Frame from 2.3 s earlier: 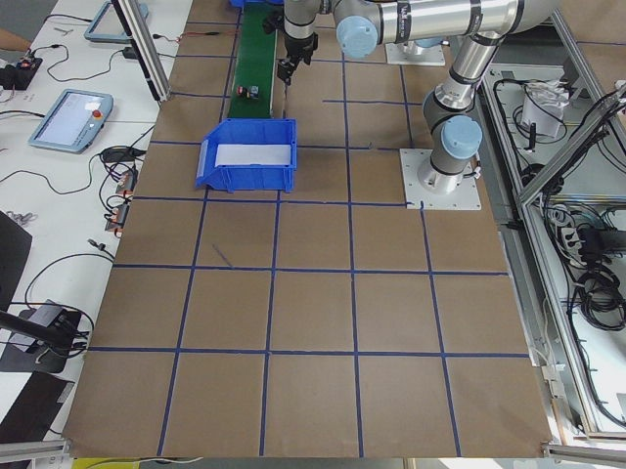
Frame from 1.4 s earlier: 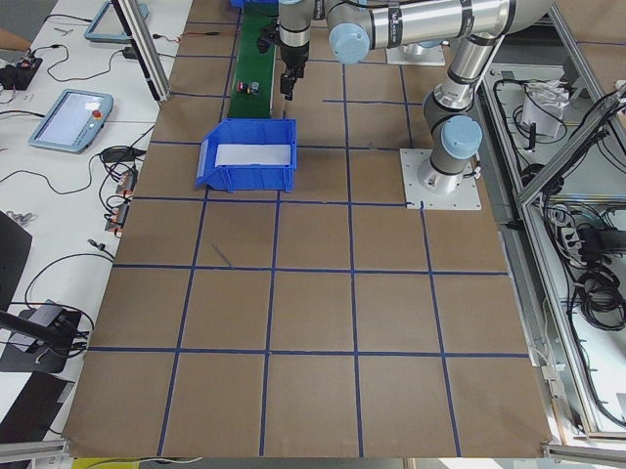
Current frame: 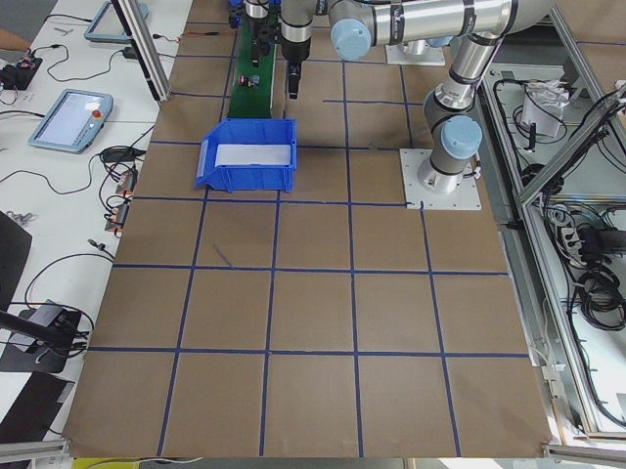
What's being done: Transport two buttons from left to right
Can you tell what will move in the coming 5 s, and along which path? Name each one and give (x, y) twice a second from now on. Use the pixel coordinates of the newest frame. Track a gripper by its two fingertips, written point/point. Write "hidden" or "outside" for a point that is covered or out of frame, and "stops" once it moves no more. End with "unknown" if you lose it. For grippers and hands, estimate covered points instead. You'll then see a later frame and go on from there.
red push button: (248, 80) (249, 77) (249, 75) (249, 73) (249, 71) (248, 54) (246, 19) hidden hidden hidden hidden
robot's right gripper: (256, 68)/(259, 55) (256, 75)/(259, 62) (256, 78)/(259, 65) (255, 80)/(259, 67) (256, 79)/(258, 70) (251, 68)/(252, 62) (251, 28)/(251, 22) outside outside outside outside

